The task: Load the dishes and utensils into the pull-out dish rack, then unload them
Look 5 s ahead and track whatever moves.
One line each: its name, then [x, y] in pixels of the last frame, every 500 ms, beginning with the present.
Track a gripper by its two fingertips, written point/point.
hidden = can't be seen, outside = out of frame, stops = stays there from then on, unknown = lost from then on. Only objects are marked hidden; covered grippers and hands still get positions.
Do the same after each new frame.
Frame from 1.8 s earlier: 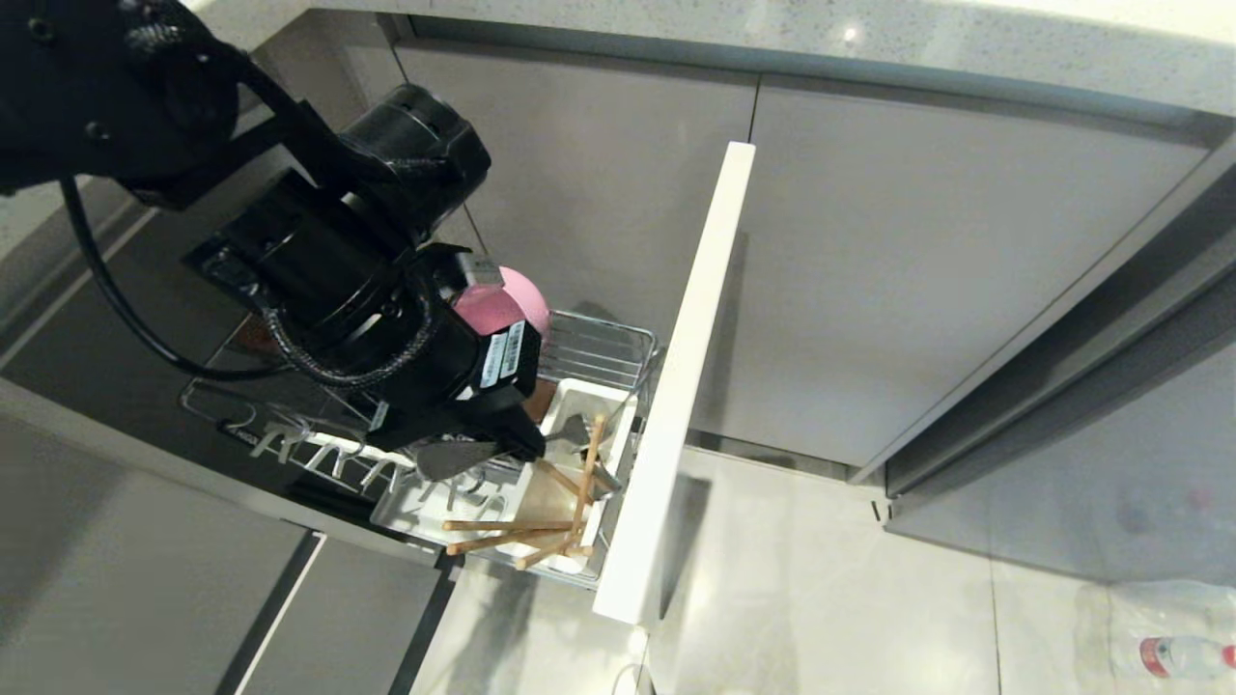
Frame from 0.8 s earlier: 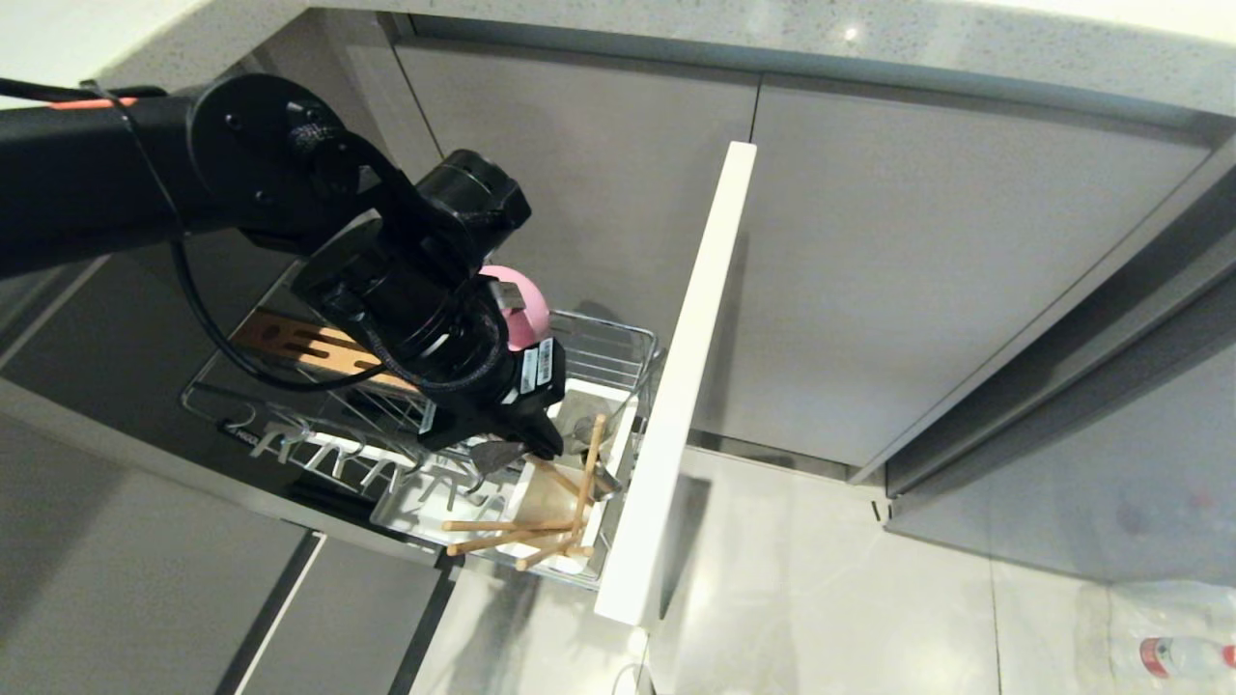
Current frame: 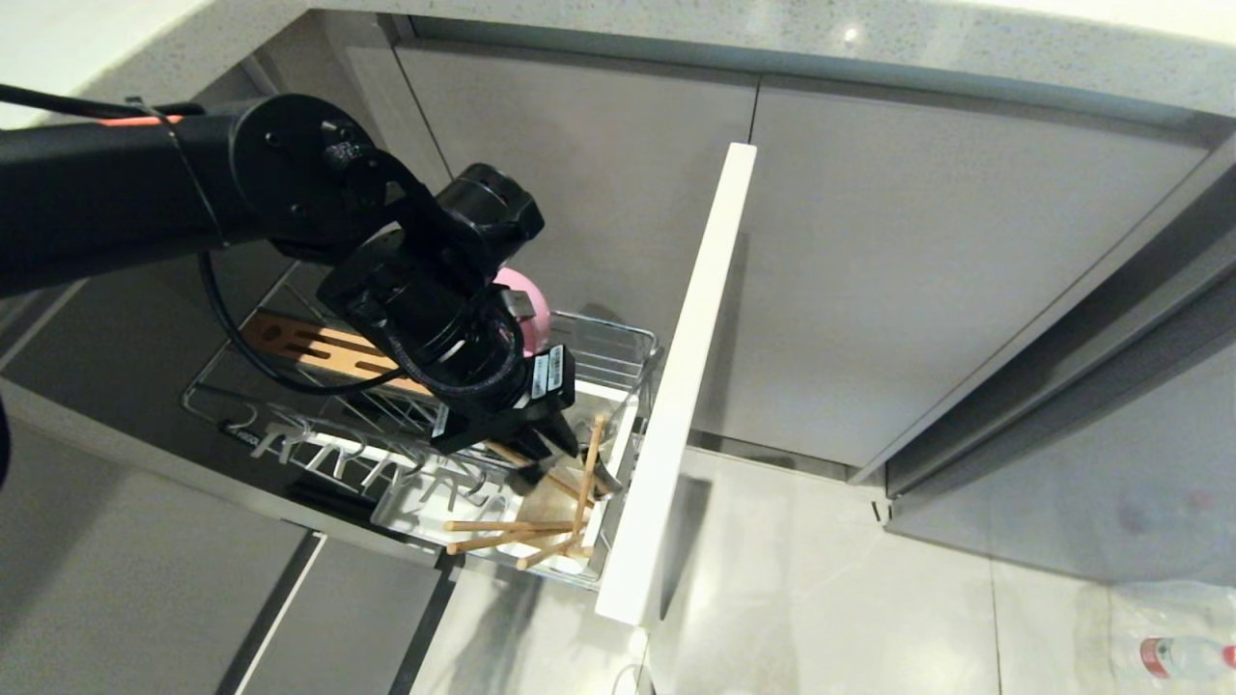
metal spoon: [562, 461] [588, 460] stops
robot's left gripper: [555, 451]/[570, 446] [527, 458]/[596, 432] [484, 424]/[578, 384] [474, 357]/[478, 354] [317, 236]/[319, 234] outside outside outside outside outside outside

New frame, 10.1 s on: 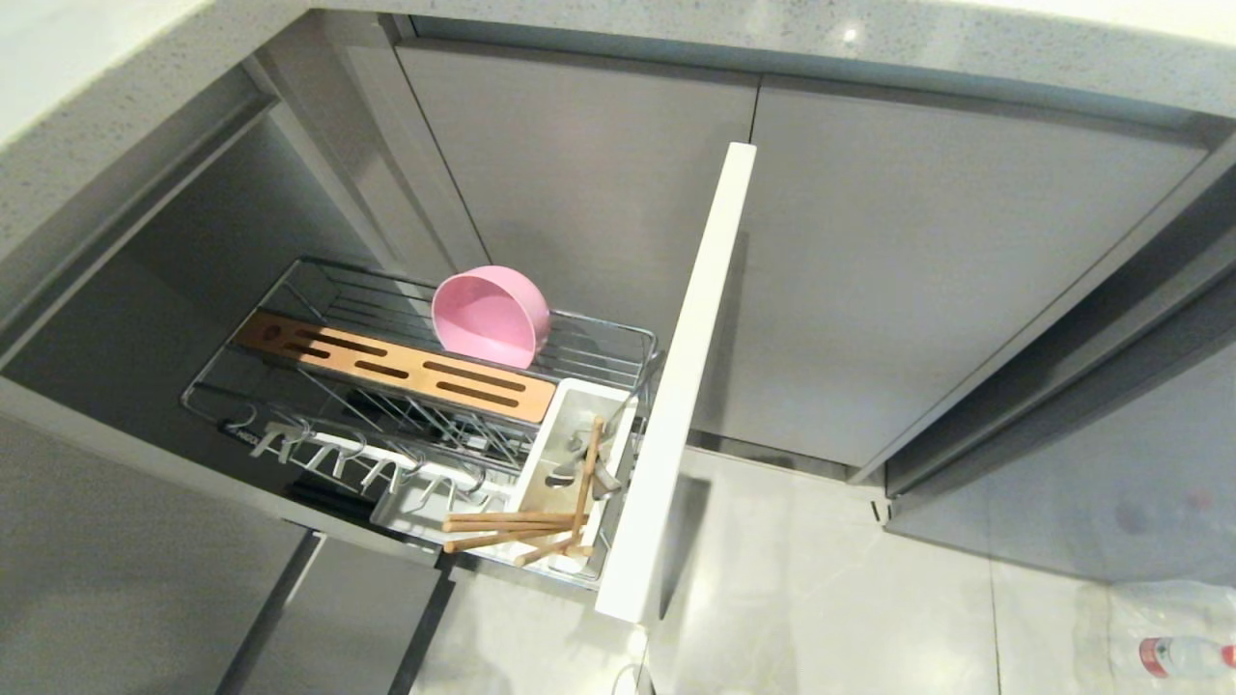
pink plate: hidden hidden hidden [157, 128] [248, 167] [333, 208] [353, 258] [373, 308] [390, 339] [405, 343] [419, 347]
robot's left gripper: outside outside outside outside outside outside [263, 80]/[265, 73] [307, 160]/[309, 153] [306, 179]/[307, 173] [315, 196]/[316, 190] [343, 213]/[343, 207]

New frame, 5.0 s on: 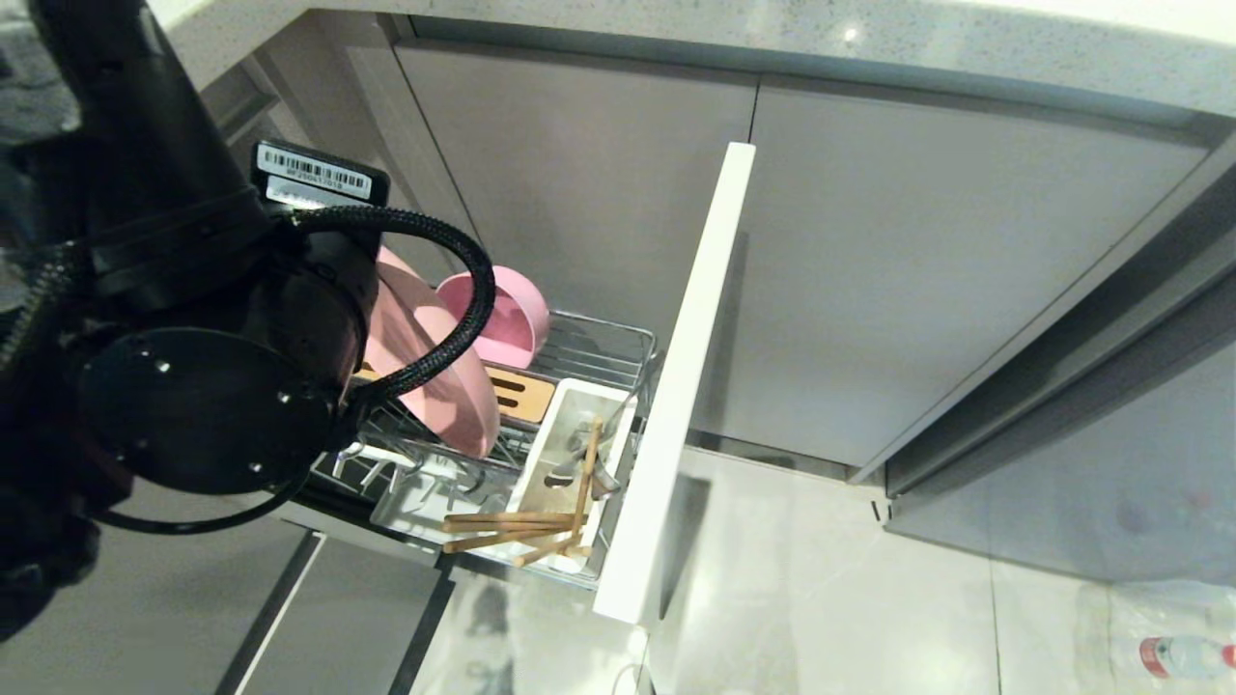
pink plate: [419, 347] [418, 358] [416, 370] [414, 381] [417, 389] [415, 399] [415, 401] stops
robot's left gripper: [343, 213]/[343, 207] [348, 226]/[349, 221] [350, 259]/[351, 255] [366, 274]/[367, 270] [389, 298]/[390, 294] [400, 328]/[401, 324] [399, 330]/[401, 326] [392, 333]/[393, 330] [372, 369]/[401, 303] [349, 382]/[395, 284] [309, 376]/[353, 285]

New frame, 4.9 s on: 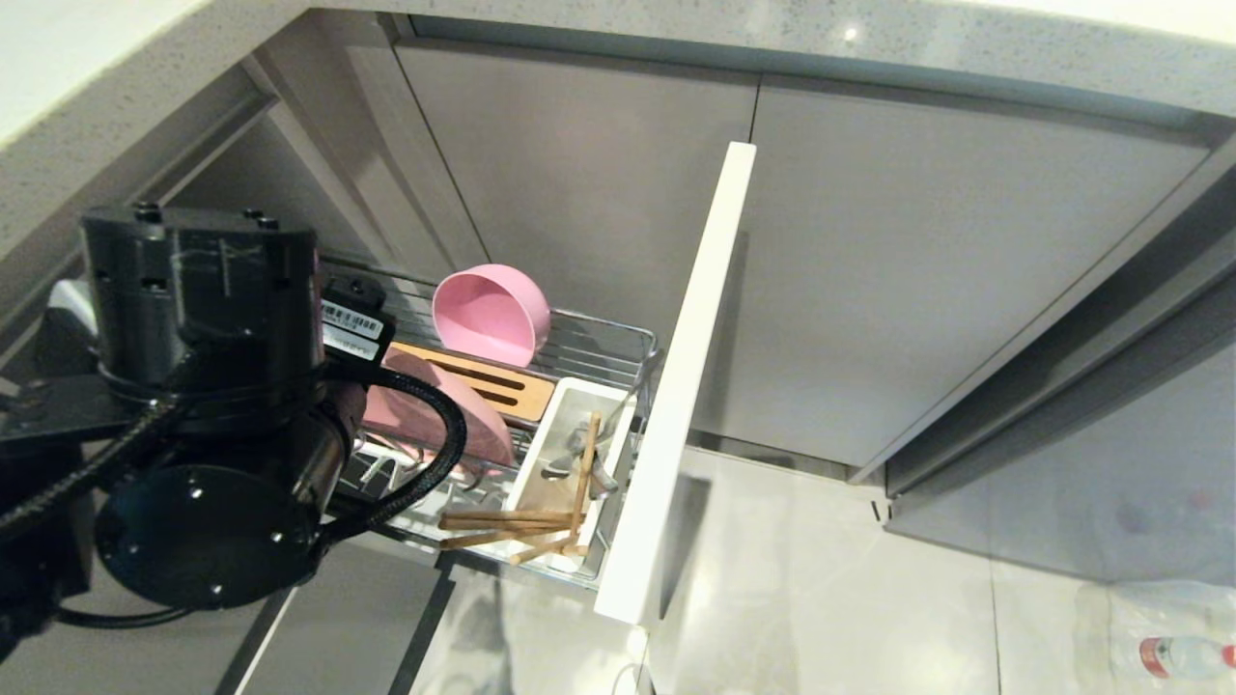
robot's left gripper: [314, 388]/[368, 278] [268, 296]/[271, 289] [126, 96]/[128, 93] outside outside outside outside outside outside outside outside

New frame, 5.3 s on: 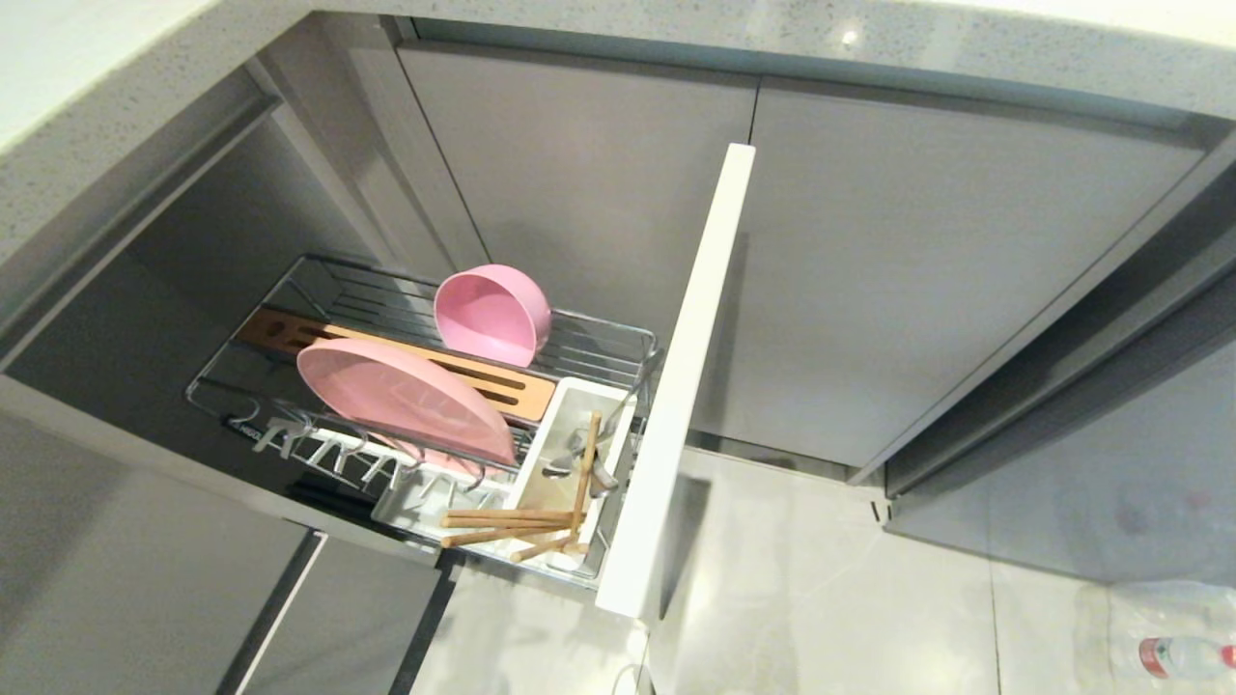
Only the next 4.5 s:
robot's left gripper: outside outside outside outside outside [279, 43]/[281, 40] [264, 102]/[265, 99] [295, 232]/[296, 230] [290, 311]/[298, 300] [290, 372]/[346, 284]

